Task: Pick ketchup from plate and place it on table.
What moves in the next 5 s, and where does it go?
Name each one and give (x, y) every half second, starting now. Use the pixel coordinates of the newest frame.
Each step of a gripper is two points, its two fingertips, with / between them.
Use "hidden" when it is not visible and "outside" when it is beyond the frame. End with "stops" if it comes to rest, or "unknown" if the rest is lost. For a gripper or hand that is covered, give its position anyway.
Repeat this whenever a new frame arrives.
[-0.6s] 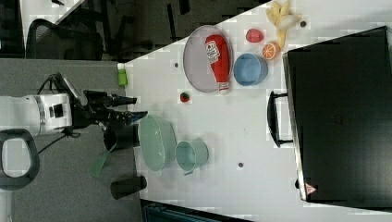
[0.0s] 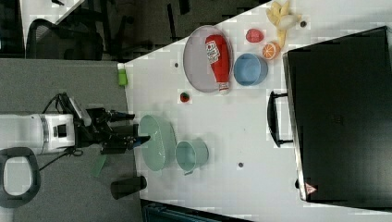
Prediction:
red ketchup bottle: (218, 62) (218, 62) (218, 62) (218, 62) (218, 62) (216, 60) (213, 58) (211, 57) (197, 72) (183, 88) (190, 106)
black two-finger gripper: (135, 116)/(150, 137) (156, 106)/(168, 120) (177, 97)/(185, 103) (198, 87)/(203, 87) (213, 80)/(217, 80) (217, 69)/(222, 68) (219, 60)/(224, 59) (216, 60)/(221, 58) (203, 77)/(207, 76) (189, 95)/(194, 93) (196, 114)/(200, 112)

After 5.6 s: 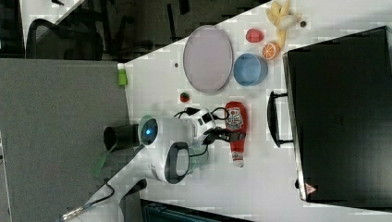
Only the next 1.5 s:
black two-finger gripper: (240, 136)/(245, 136) (228, 130)/(234, 127) (210, 123)/(219, 119) (147, 100)/(166, 117)

